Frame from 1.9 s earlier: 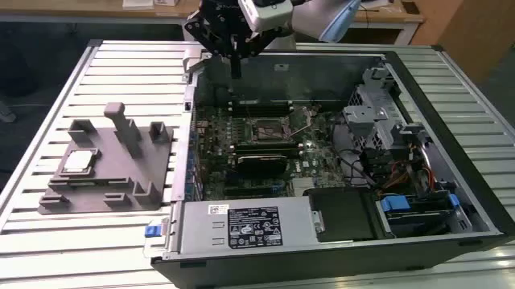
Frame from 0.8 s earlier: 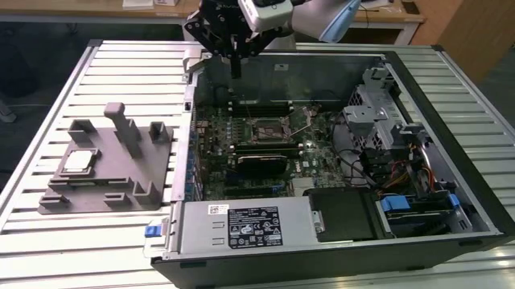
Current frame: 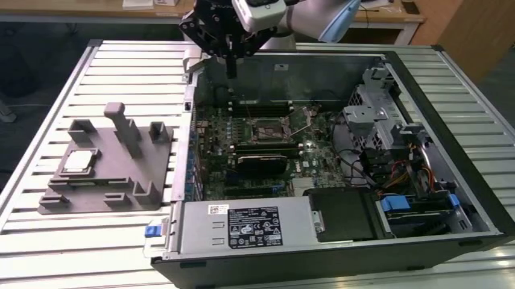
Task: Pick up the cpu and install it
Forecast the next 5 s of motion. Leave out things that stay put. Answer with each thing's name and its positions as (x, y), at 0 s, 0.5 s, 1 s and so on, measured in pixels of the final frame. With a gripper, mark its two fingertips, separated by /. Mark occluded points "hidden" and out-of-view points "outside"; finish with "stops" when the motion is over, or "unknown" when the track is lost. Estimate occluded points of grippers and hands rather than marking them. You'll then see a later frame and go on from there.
gripper: (235, 82)/(234, 82) (231, 82)/(231, 82) (228, 82)/(227, 82) (224, 82)/(224, 82) (220, 82)/(219, 82) (215, 82)/(215, 82) (211, 82)/(210, 82) (206, 82)/(205, 82) (200, 82)/(200, 82) (195, 82)/(195, 82) (191, 82)/(191, 82)

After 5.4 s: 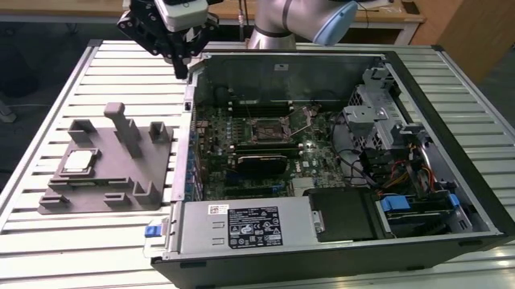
gripper: (187, 82)/(187, 82) (183, 82)/(182, 82) (178, 82)/(177, 82) (173, 82)/(173, 82) (168, 82)/(168, 82) (163, 82)/(163, 82) (157, 82)/(157, 82) (152, 82)/(151, 82) (146, 82)/(146, 82) (141, 83)/(140, 83) (135, 83)/(135, 83)

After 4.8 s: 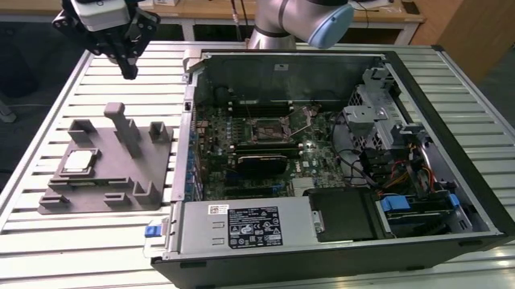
gripper: (138, 83)/(137, 83) (132, 83)/(132, 83) (127, 83)/(127, 83) (123, 83)/(122, 83) (119, 84)/(119, 84) (116, 86)/(116, 86) (113, 88)/(113, 88) (111, 90)/(111, 90) (110, 92)/(109, 92) (108, 93)/(108, 93) (106, 95)/(106, 95)

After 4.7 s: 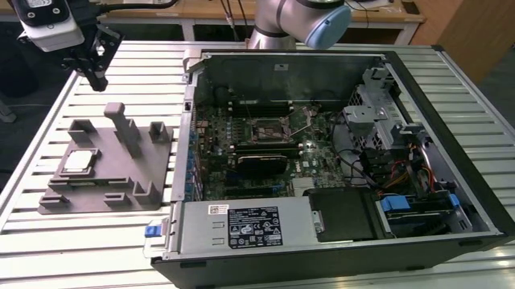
gripper: (107, 94)/(107, 94) (106, 95)/(105, 95) (104, 97)/(104, 97) (102, 98)/(102, 98) (99, 100)/(99, 100) (96, 101)/(96, 101) (93, 103)/(93, 103) (90, 104)/(90, 104) (87, 105)/(87, 105) (85, 107)/(84, 107) (82, 108)/(82, 108)

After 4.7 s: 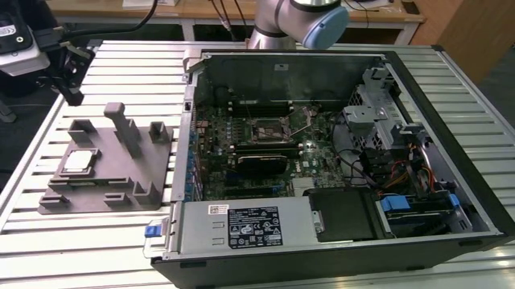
gripper: (84, 107)/(83, 107) (81, 109)/(81, 109) (79, 111)/(78, 111) (77, 112)/(76, 112) (75, 114)/(74, 114) (73, 115)/(73, 115) (71, 116)/(71, 116) (70, 118)/(70, 118) (68, 119)/(68, 119) (67, 120)/(66, 120) (65, 122)/(65, 122)

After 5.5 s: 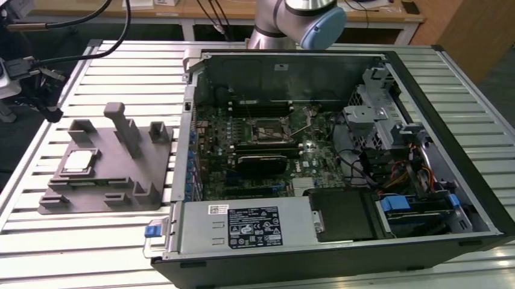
gripper: (63, 123)/(63, 123) (63, 125)/(63, 125) (65, 127)/(64, 127) (66, 129)/(66, 129) (67, 130)/(66, 130) (67, 130)/(66, 130) (67, 130)/(67, 130) (69, 132)/(69, 132) (70, 134)/(70, 134) stops

